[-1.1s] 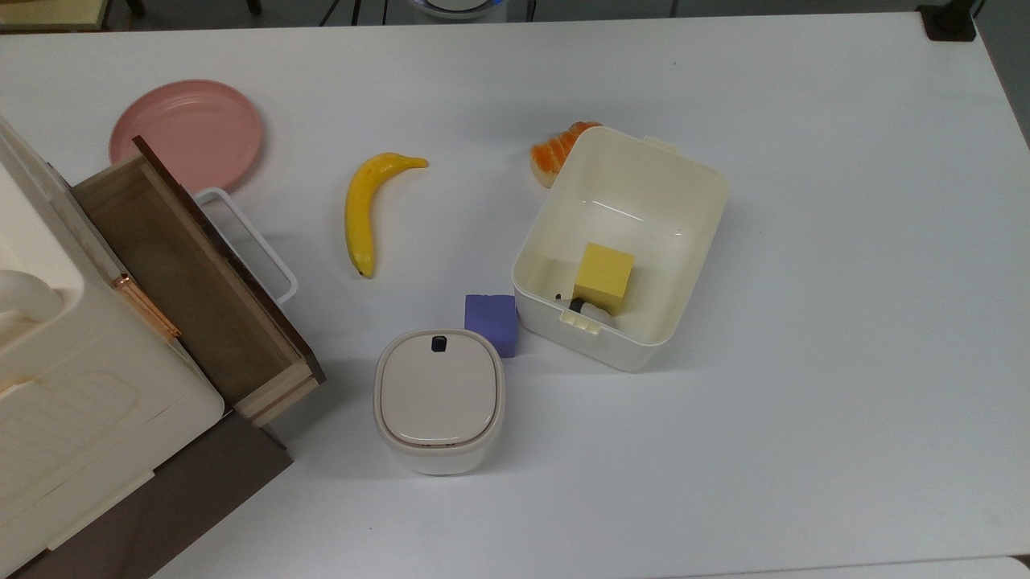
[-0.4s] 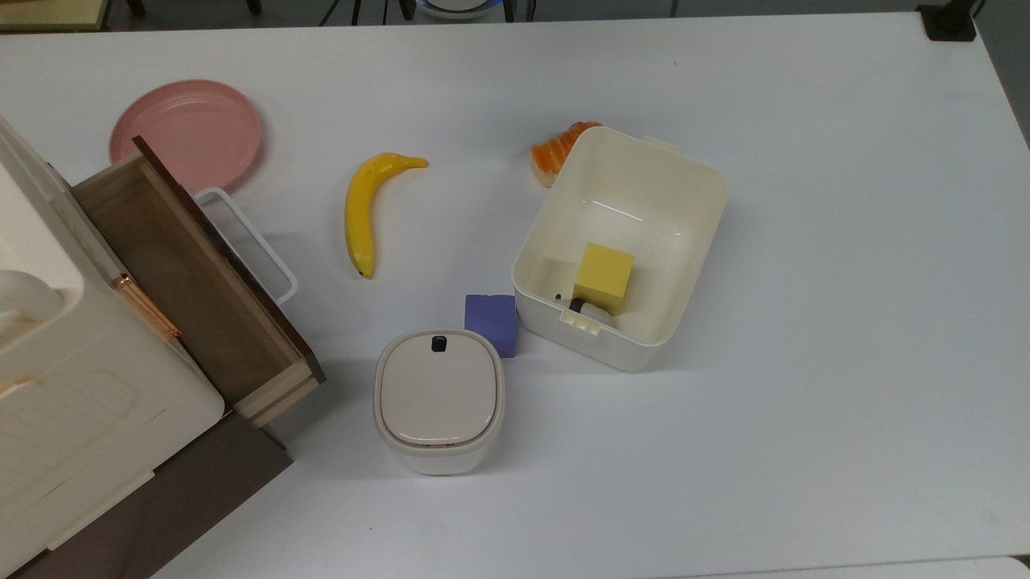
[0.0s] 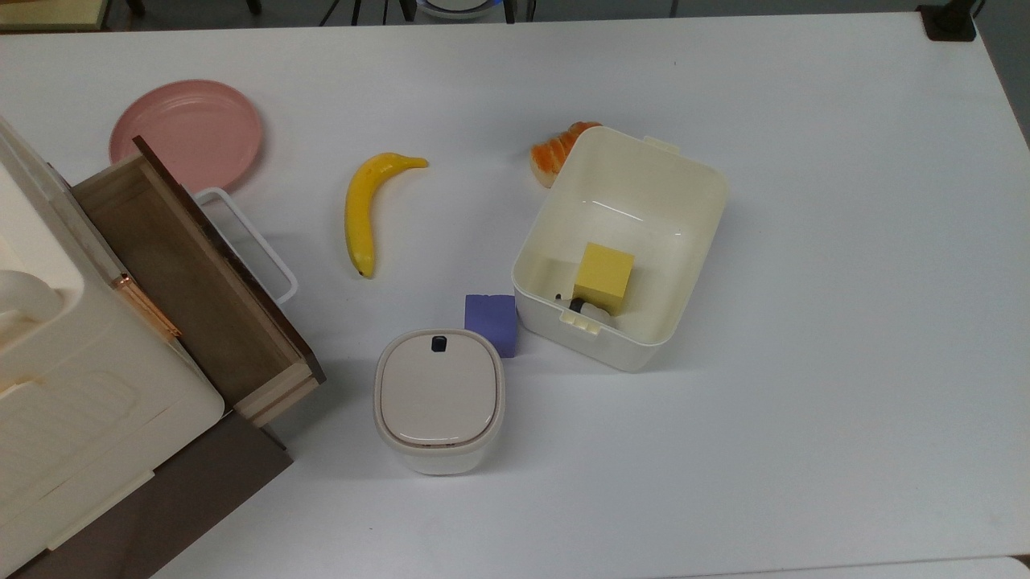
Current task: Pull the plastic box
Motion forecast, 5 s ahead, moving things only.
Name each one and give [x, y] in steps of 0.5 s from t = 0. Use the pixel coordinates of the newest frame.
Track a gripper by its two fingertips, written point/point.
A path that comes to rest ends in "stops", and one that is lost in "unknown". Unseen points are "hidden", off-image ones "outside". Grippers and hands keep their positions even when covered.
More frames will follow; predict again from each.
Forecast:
cream plastic box: [620, 248] [620, 248] [620, 248] [620, 248] [620, 248] [620, 248] [620, 248] [620, 248] [620, 248] [613, 243] [589, 231]
yellow cube: [603, 277] [603, 277] [603, 277] [603, 277] [603, 277] [603, 277] [603, 277] [603, 277] [603, 277] [598, 272] [577, 260]
small white and black item: [592, 314] [592, 314] [592, 314] [592, 314] [592, 314] [592, 314] [592, 314] [592, 314] [592, 314] [589, 309] [567, 295]
gripper: [416, 19]/[506, 20] [466, 55]/[561, 47] [522, 128]/[590, 82] [563, 181]/[601, 122] [570, 206]/[594, 144] [573, 219]/[593, 157] [571, 230]/[594, 169] [565, 254]/[588, 196] [562, 254]/[584, 196] [536, 245]/[560, 187] [514, 223]/[538, 167]

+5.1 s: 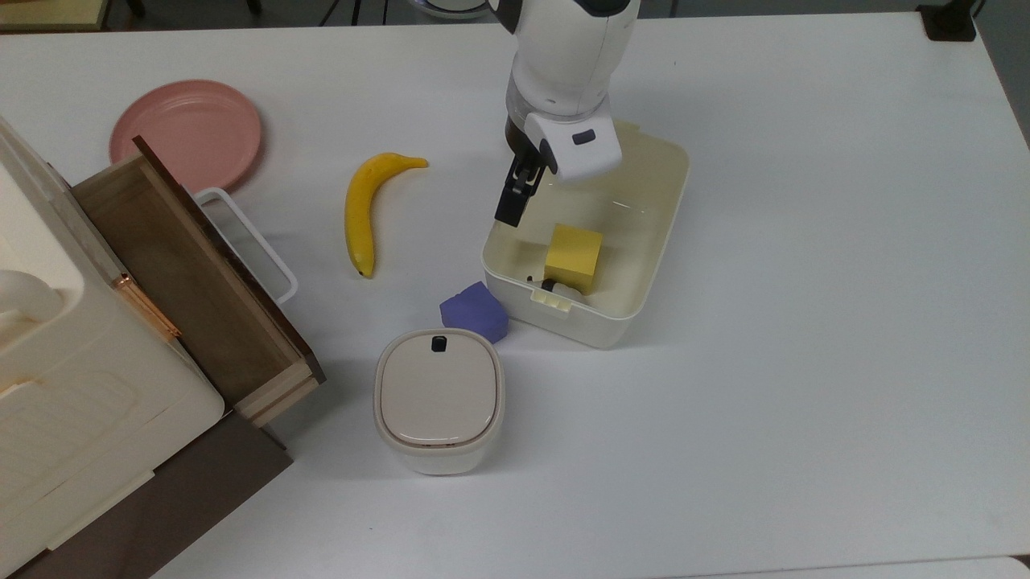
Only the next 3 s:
cream plastic box: [584, 228] [566, 224] [552, 219] [545, 216] stops
yellow cube: [573, 257] [553, 253] [539, 249] stops
small white and black item: [563, 293] [545, 288] [529, 283] [523, 279] stops
gripper: [511, 221]/[535, 165] [493, 220]/[519, 164] [472, 204]/[500, 149] [469, 201]/[499, 147] [451, 156]/[519, 128] [399, 68]/[486, 72] [375, 48]/[461, 58]

